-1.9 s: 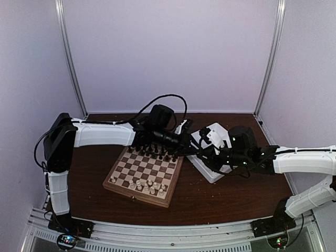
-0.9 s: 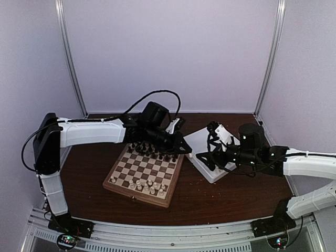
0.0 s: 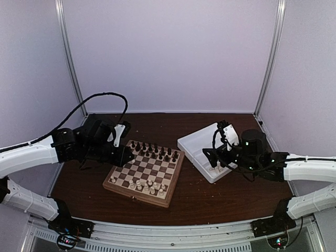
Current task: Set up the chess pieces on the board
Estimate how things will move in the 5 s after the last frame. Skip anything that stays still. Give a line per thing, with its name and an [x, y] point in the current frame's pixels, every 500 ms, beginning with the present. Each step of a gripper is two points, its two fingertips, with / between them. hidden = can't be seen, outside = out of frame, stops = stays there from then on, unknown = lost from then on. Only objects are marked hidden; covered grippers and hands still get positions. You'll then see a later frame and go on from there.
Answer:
white pawn: [133, 160] [130, 163] [133, 164] [140, 168] [141, 173] [142, 178] [143, 180] stops
left gripper: [131, 160]/[134, 157] [130, 162]/[133, 159] [133, 163]/[136, 161] [139, 167]/[143, 164] [140, 173]/[143, 169] [141, 178]/[144, 175] stops

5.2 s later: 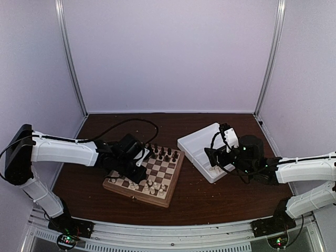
left gripper: [143, 179]/[146, 176] [144, 180]/[148, 177] [144, 180]/[149, 176] [144, 180]/[150, 176] [142, 179]/[149, 174] [136, 176]/[144, 172] [132, 175]/[140, 171] [131, 179]/[139, 175] [130, 182]/[138, 179] [132, 184]/[139, 181] [133, 185]/[140, 182]

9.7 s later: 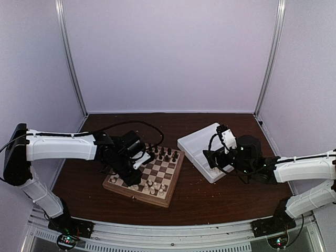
left gripper: [134, 185]/[140, 183] [134, 184]/[141, 182] [134, 184]/[141, 182] [134, 184]/[142, 181] [131, 179]/[138, 178] [127, 174]/[135, 175] [126, 178]/[138, 176] [127, 181]/[139, 177] [128, 183]/[140, 180] stops

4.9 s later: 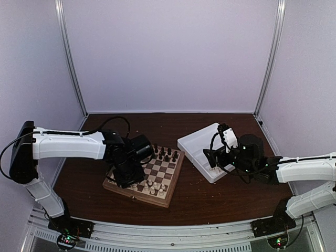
left gripper: [130, 185]/[139, 182] [130, 186]/[139, 184] [131, 186]/[138, 184] [131, 186]/[137, 184] [132, 186]/[138, 184] [134, 186]/[139, 184] [135, 185]/[142, 183] [134, 186]/[145, 183] [135, 177]/[145, 176] [135, 167]/[145, 168] [144, 167]/[152, 168]

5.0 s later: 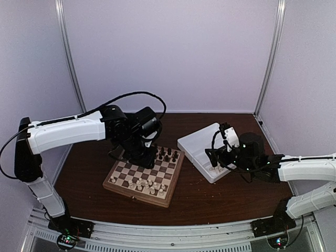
left gripper: [145, 167]/[152, 169] [147, 172]/[154, 172] [146, 176]/[153, 177] [145, 178]/[152, 180] [144, 179]/[151, 182] [143, 180]/[150, 182] [143, 181]/[150, 183] [143, 181]/[150, 184] [143, 182]/[150, 184] stops

